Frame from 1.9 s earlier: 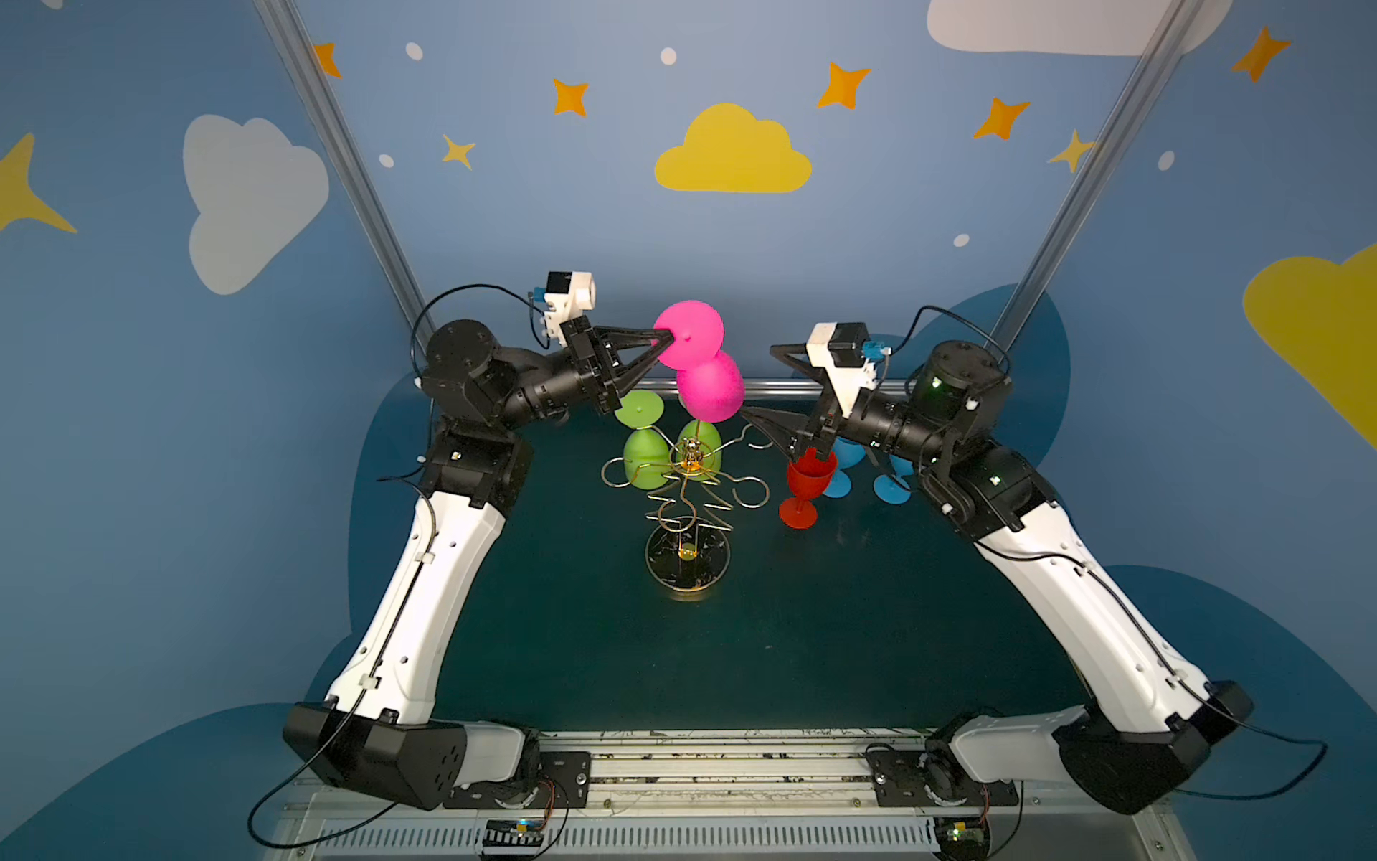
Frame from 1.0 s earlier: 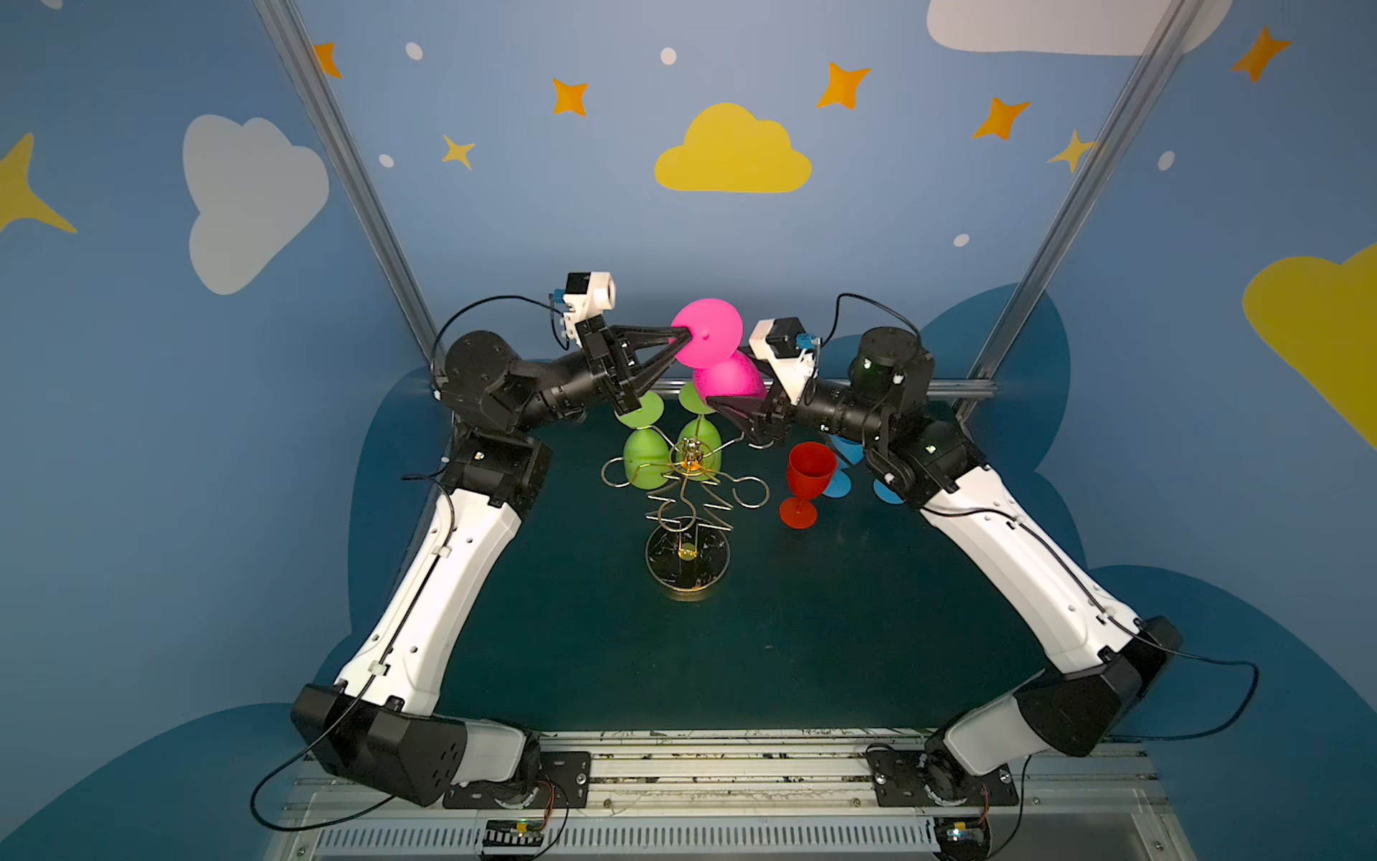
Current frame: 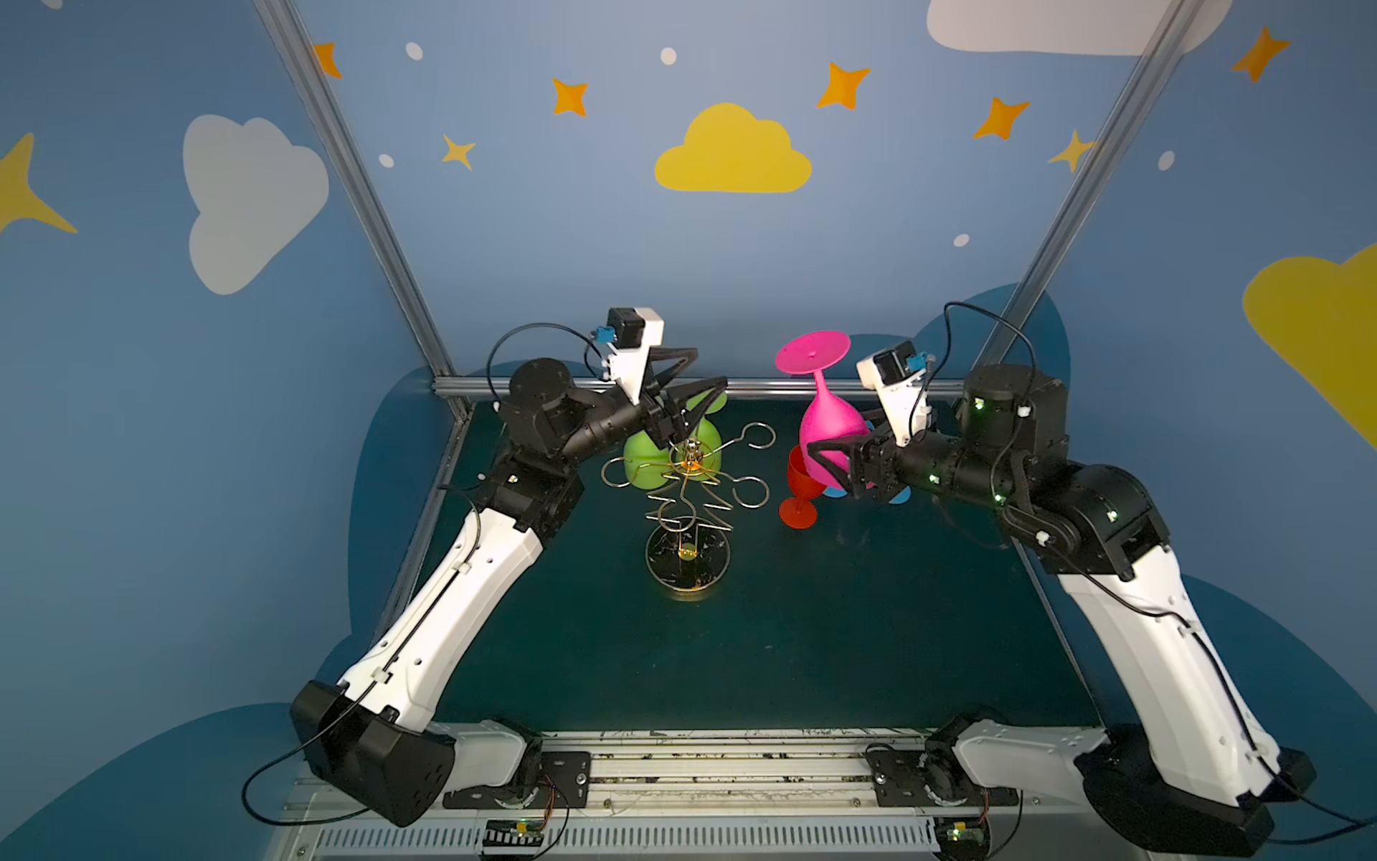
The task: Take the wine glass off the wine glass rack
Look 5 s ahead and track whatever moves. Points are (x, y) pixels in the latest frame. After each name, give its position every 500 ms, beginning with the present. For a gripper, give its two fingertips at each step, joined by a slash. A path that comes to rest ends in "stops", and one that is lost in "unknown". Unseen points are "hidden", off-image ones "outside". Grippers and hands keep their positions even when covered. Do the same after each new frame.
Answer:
pink wine glass: (828, 422) (796, 428) (783, 437) (780, 424) (771, 400) (772, 401) (773, 405) (829, 393) (897, 512) (843, 553) (818, 555)
robot's left gripper: (696, 353)/(722, 378) (729, 347)/(751, 387) (741, 359)/(748, 375) (733, 378)/(734, 378) (688, 367)/(688, 367) (690, 377)/(690, 377) (693, 384)/(693, 384) (641, 372)/(688, 396) (514, 385)/(566, 377) (522, 426)/(565, 409) (526, 433)/(566, 415)
robot's right gripper: (811, 447)/(844, 425) (783, 454)/(811, 435) (767, 463)/(793, 445) (776, 441)/(806, 426) (847, 414)/(868, 407) (841, 410)/(858, 409) (809, 408)/(809, 408) (859, 398)/(859, 398) (943, 513)/(943, 513) (881, 549)/(881, 549) (847, 548)/(847, 548)

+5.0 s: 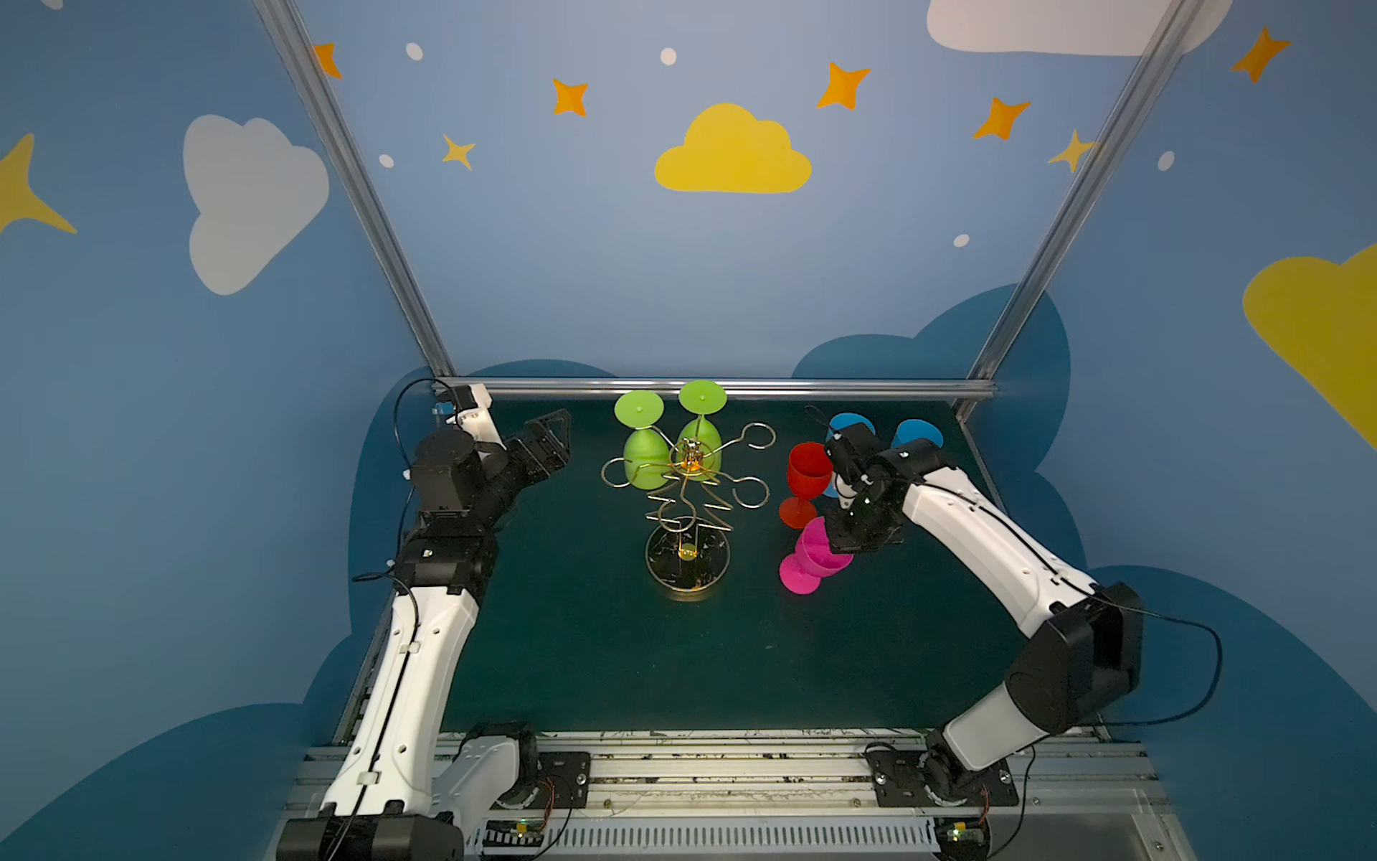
green wine glass: (646, 443) (646, 443) (646, 443) (646, 443) (646, 443) (637, 435) (629, 427) (632, 426) (644, 431) (650, 427) (629, 390)
robot's left gripper: (526, 433)/(566, 415) (523, 429)/(564, 411) (545, 413)/(581, 398) (602, 424)/(625, 409) (625, 426)/(643, 416) (623, 416)/(631, 412) (624, 403)/(624, 403) (626, 401)/(626, 401) (631, 402)/(632, 402) (653, 415)/(653, 415) (656, 394)/(656, 394)
robot's right gripper: (847, 548)/(847, 548) (835, 540)/(843, 540) (832, 516)/(866, 518) (851, 487)/(892, 491) (851, 486)/(892, 489) (855, 485)/(895, 488) (859, 485)/(900, 488) stops

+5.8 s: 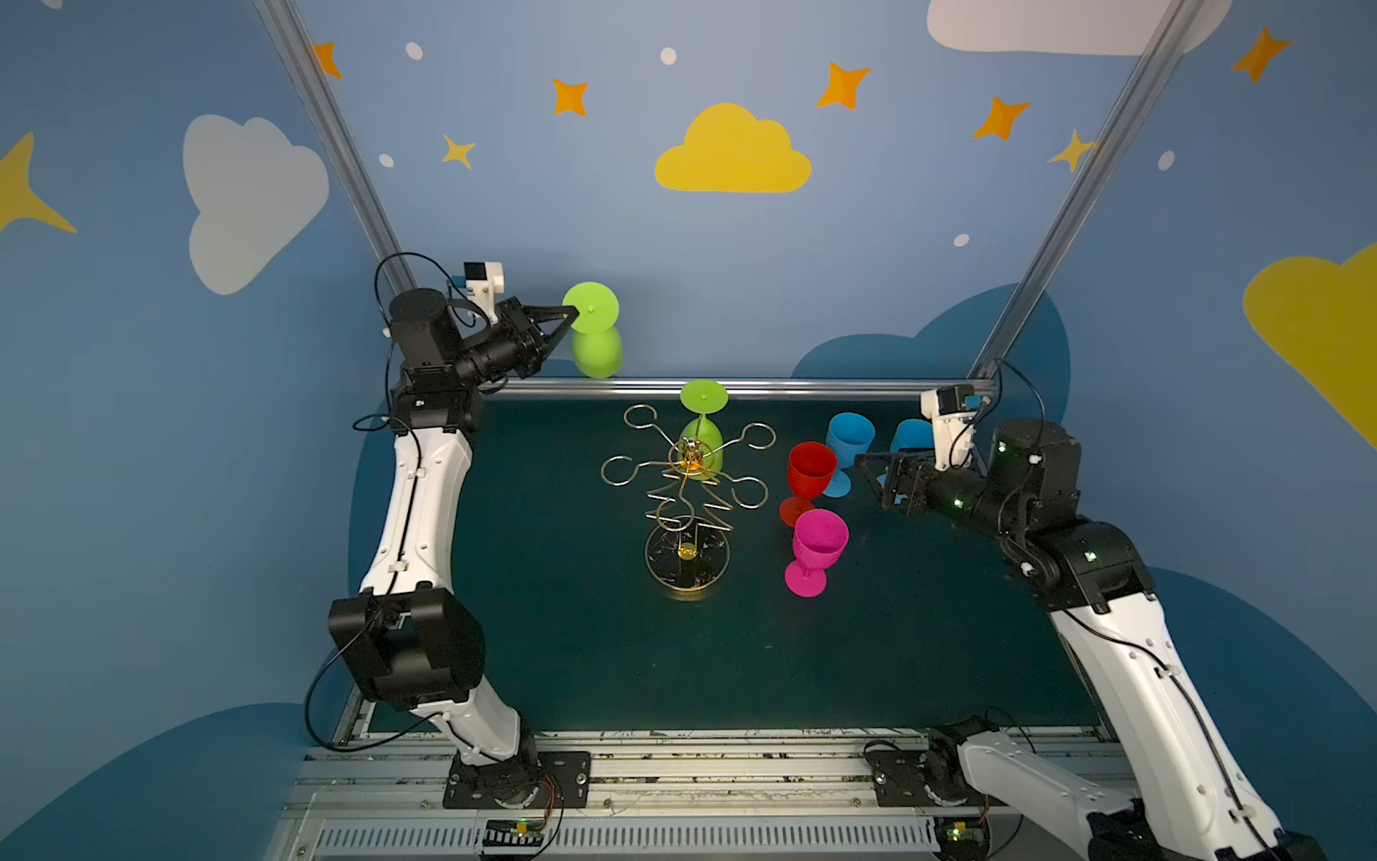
green wine glass: (596, 334) (661, 305) (726, 331) (743, 352) (747, 359) (780, 370) (808, 416) (810, 456) (789, 463) (784, 451) (779, 428)
robot's left gripper: (576, 314)/(576, 314) (632, 277)/(632, 277) (691, 310)/(691, 310) (710, 328)/(710, 328) (711, 335)/(711, 335) (714, 346)/(710, 325) (702, 365)/(724, 383) (729, 358)/(748, 395) (747, 385)/(753, 404) (740, 394)/(740, 394) (712, 393)/(712, 393)
robot's right gripper: (858, 460)/(897, 456) (832, 416)/(867, 391) (797, 428)/(832, 381) (751, 405)/(784, 353) (728, 397)/(758, 352) (746, 399)/(776, 365) (813, 451)/(846, 428) (789, 481)/(817, 461) (767, 494)/(793, 474) (768, 478)/(799, 458) (824, 429)/(847, 417)

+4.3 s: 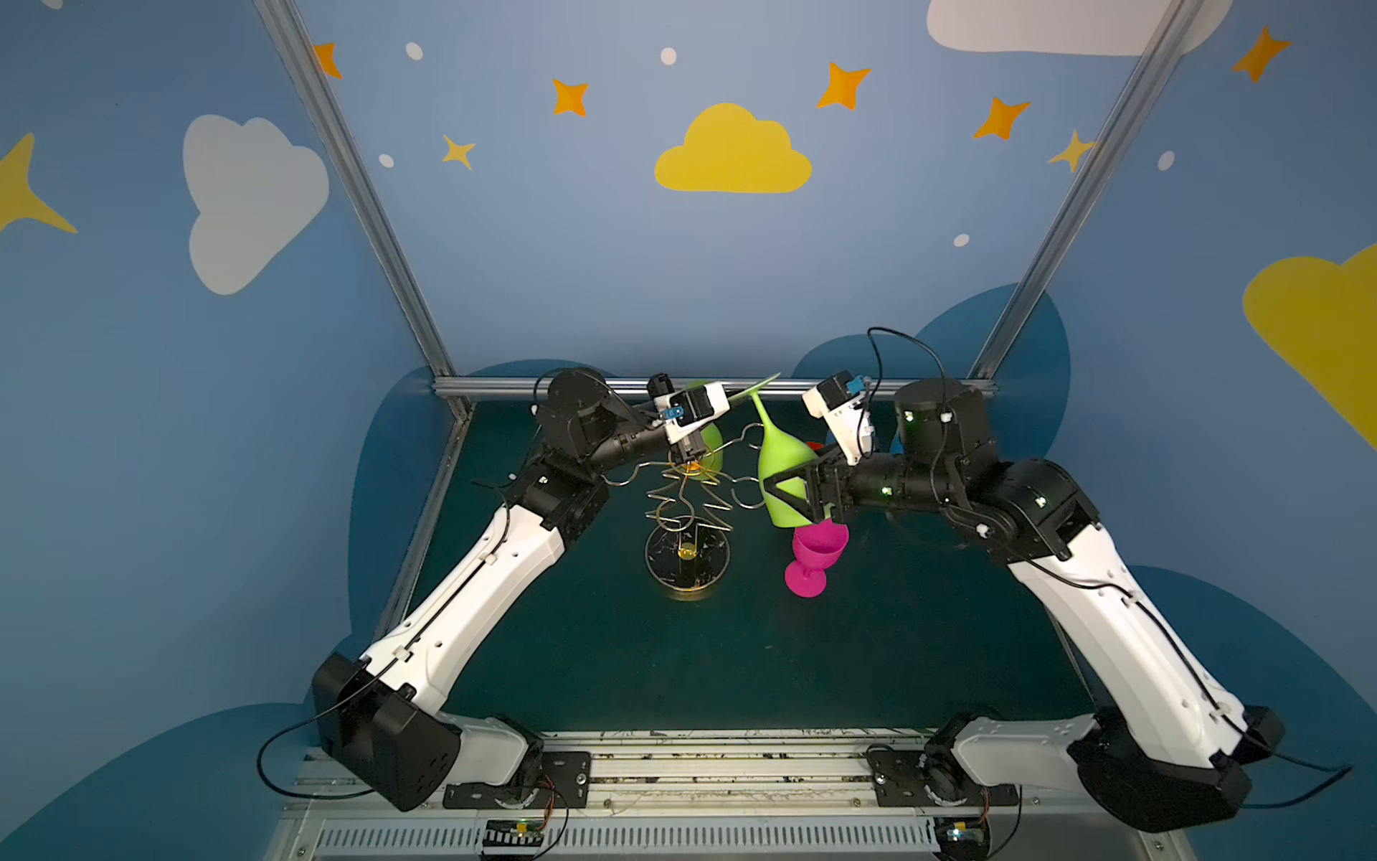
green wine glass: (785, 461) (781, 437) (779, 420) (779, 415) (779, 415) (819, 415) (843, 556) (838, 624) (809, 604) (797, 599) (792, 594)
robot's left gripper: (745, 395)/(746, 396) (722, 394)/(722, 394) (706, 387)/(706, 387) (709, 391)/(709, 391) (709, 392)/(709, 392) (672, 373)/(711, 402) (558, 354)/(608, 358) (558, 349)/(599, 345) (570, 348)/(610, 344) (575, 359)/(615, 356) (586, 349)/(626, 349)
robot's right gripper: (766, 486)/(793, 468) (790, 441)/(817, 427) (849, 444)/(872, 435) (827, 426)/(833, 425) (826, 422)/(826, 422) (864, 426)/(864, 426) (905, 553)/(906, 553) (884, 624)/(884, 624) (846, 600)/(846, 600) (827, 598)/(827, 598) (804, 594)/(827, 591)

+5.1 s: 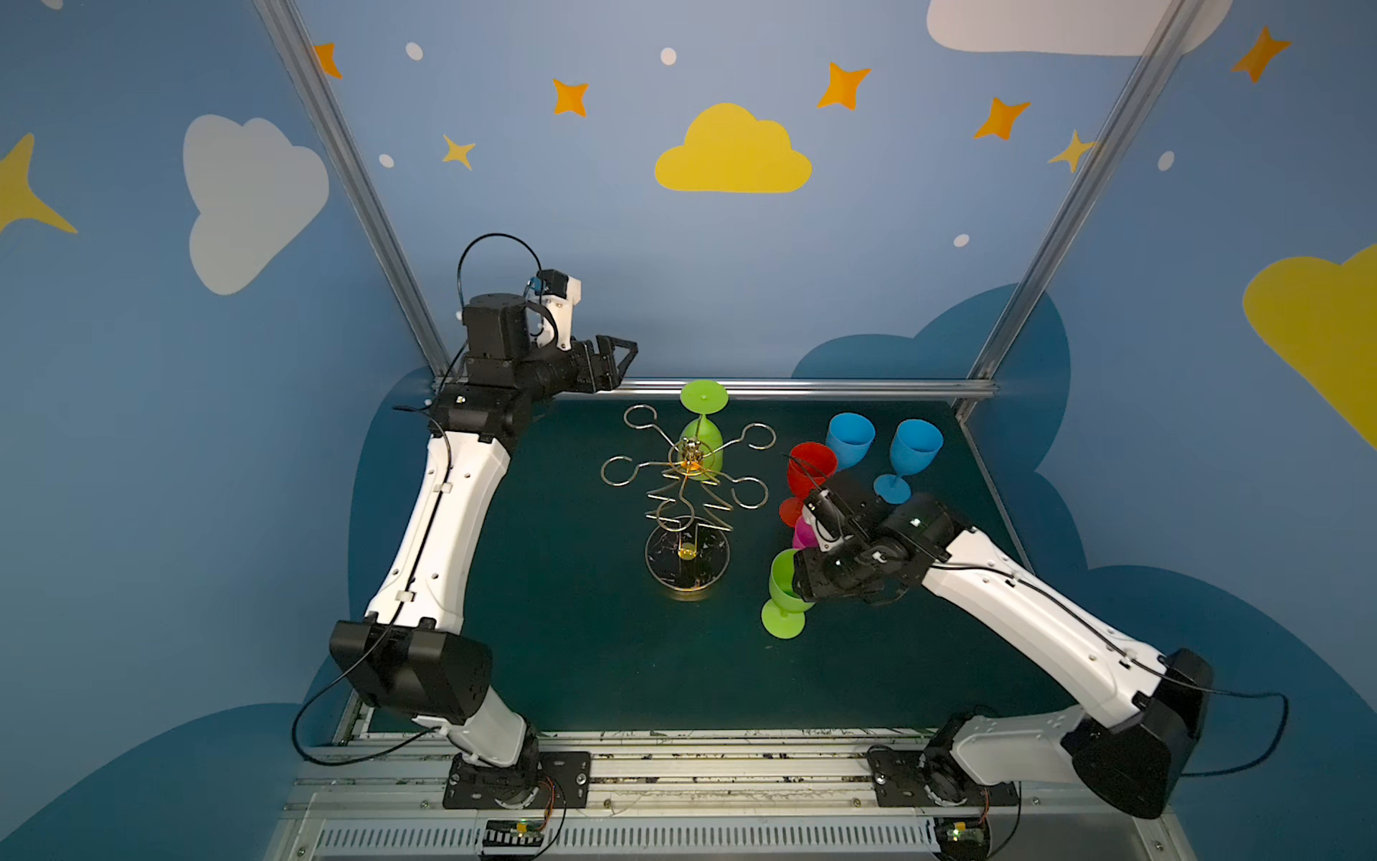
robot's left gripper: (594, 347)/(634, 348) (643, 350)/(679, 355) (674, 380)/(708, 387) (679, 385)/(697, 389) (686, 380)/(688, 381) (678, 375)/(686, 375) (642, 332)/(676, 336) (574, 346)/(628, 352) (546, 362)/(605, 368) stops
robot's right gripper: (797, 587)/(830, 584) (833, 541)/(875, 537) (849, 538)/(893, 534) (858, 537)/(902, 534) (867, 538)/(911, 534) (835, 481)/(875, 480) (769, 383)/(792, 391) (731, 384)/(750, 393) (711, 394)/(726, 400) (716, 390)/(719, 392) (710, 379)/(710, 379)

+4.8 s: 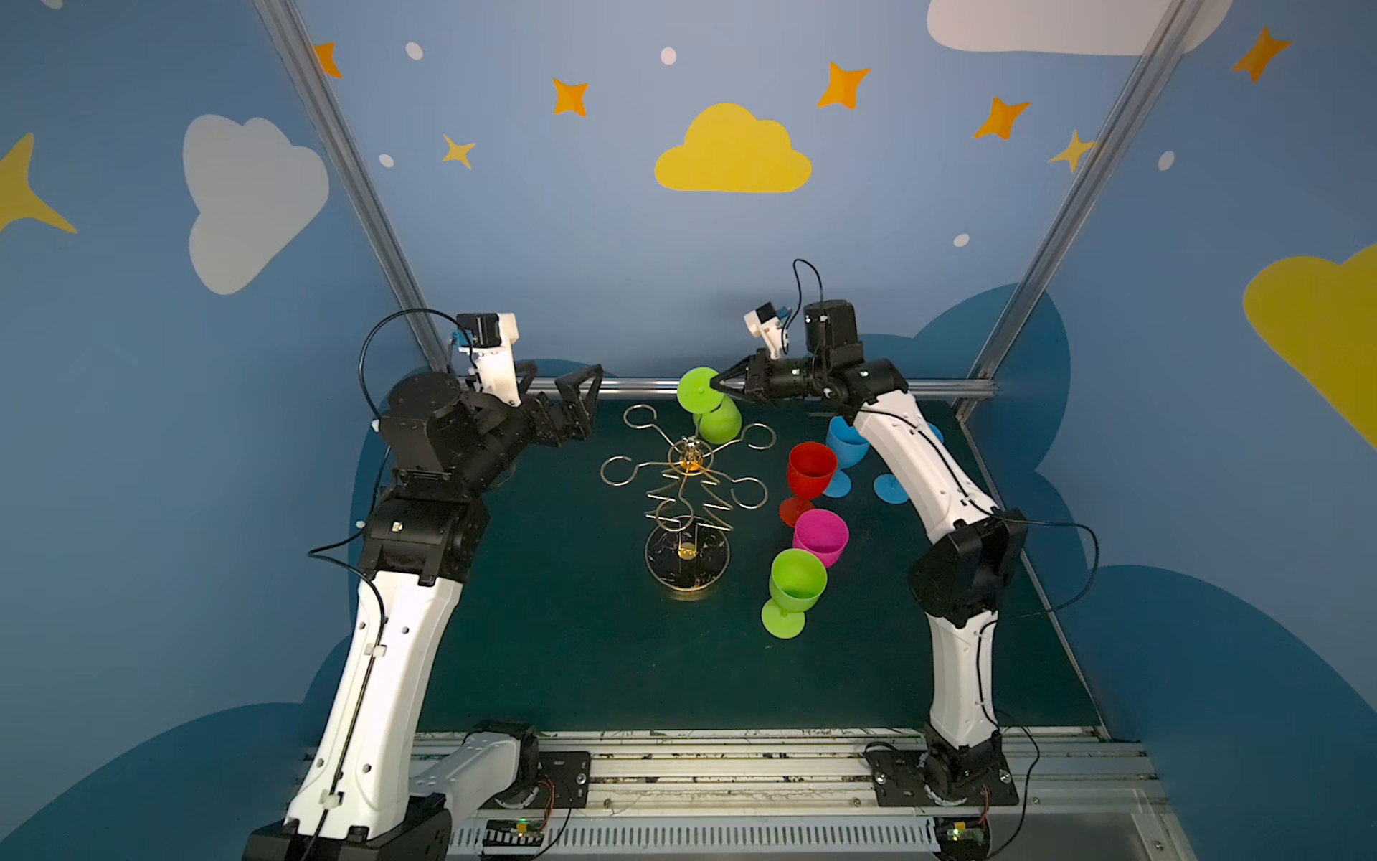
green wine glass: (712, 407) (704, 409) (708, 426) (726, 428) (768, 399) (783, 358) (748, 395) (745, 409) (752, 402) (759, 406) (753, 394)
robot's left gripper: (537, 365)/(598, 370) (534, 365)/(594, 371) (535, 361)/(595, 365) (538, 363)/(595, 367) (602, 368)/(629, 367) (701, 376)/(709, 374) (732, 386)/(736, 385) (747, 390)/(747, 390) (745, 366)/(745, 366) (750, 367)/(750, 367) (748, 361)/(747, 356)
robot's right gripper: (713, 382)/(713, 382) (711, 380)/(711, 380) (713, 400)/(713, 400) (725, 414)/(725, 414) (768, 382)/(768, 382) (800, 350)/(800, 350) (757, 390)/(757, 390) (753, 394)/(759, 391) (799, 433)/(836, 393) (745, 434)/(776, 384) (738, 423)/(754, 396)

